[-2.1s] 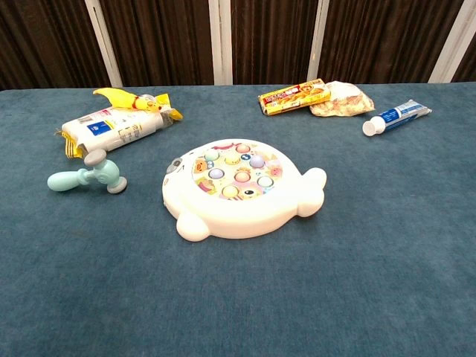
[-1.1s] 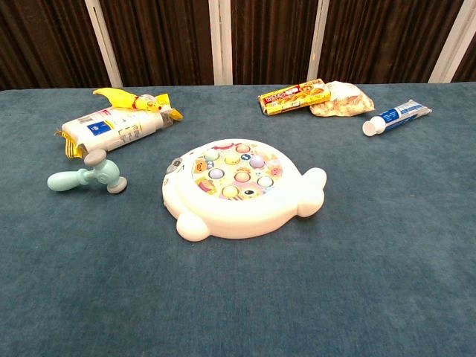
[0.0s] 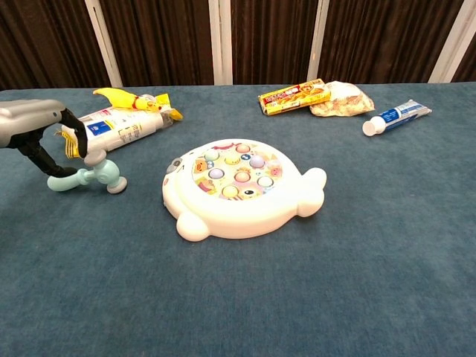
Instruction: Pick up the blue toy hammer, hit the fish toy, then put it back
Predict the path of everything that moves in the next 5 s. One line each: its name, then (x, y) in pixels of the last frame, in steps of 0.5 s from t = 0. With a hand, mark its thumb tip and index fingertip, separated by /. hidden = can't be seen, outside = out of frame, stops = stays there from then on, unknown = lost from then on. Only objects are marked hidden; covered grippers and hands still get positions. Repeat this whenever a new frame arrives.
light blue toy hammer: (90, 175) (90, 175) (90, 175) (91, 174) (95, 168) (98, 159) (117, 132) (153, 106) (187, 112) (189, 123) (191, 131)
left robot hand: (76, 171)/(83, 156) (90, 177)/(97, 155) (94, 182)/(100, 160) (96, 180)/(101, 161) (99, 172)/(100, 158) (103, 163)/(98, 154) (122, 135)/(116, 127) (159, 110)/(153, 100) (194, 115)/(188, 106) (197, 127)/(190, 117) (199, 135)/(193, 125)

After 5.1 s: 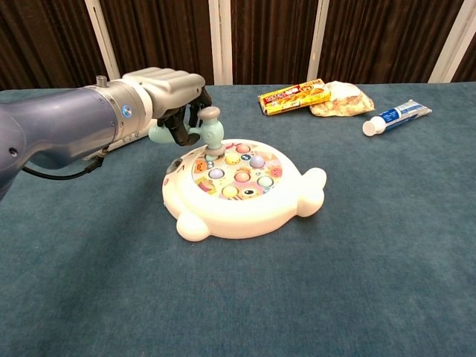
light blue toy hammer: (192, 132) (202, 125) (211, 130) (213, 128) (196, 123) (115, 151) (79, 178) (76, 191) (71, 195) (64, 199) (59, 200)
left robot hand: (199, 136)/(193, 126) (210, 129)/(203, 120) (218, 134)/(211, 125) (220, 132)/(213, 122) (204, 127)/(197, 117) (120, 155)/(116, 144) (85, 182)/(80, 172) (83, 194)/(77, 184) (80, 200)/(75, 189) (73, 205)/(73, 190) (62, 210)/(70, 188)

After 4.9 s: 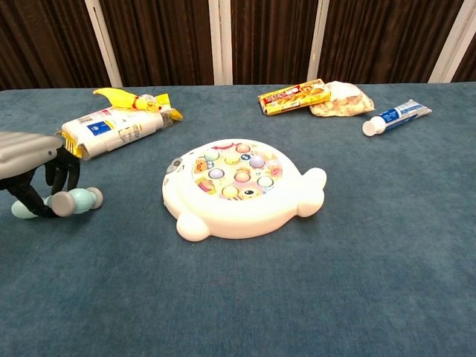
light blue toy hammer: (60, 202) (55, 195) (53, 195) (57, 194) (62, 188) (64, 185) (65, 182) (67, 176) (68, 174) (66, 180) (66, 181)
left robot hand: (61, 213)/(71, 190) (61, 202)/(65, 181) (50, 201)/(63, 177) (48, 198)/(64, 172) (53, 193)/(66, 172) (56, 188)/(66, 174) (57, 183)/(67, 170) (65, 178)/(71, 167) (61, 175)/(68, 163) (65, 181)/(73, 158) (46, 170)/(56, 139)

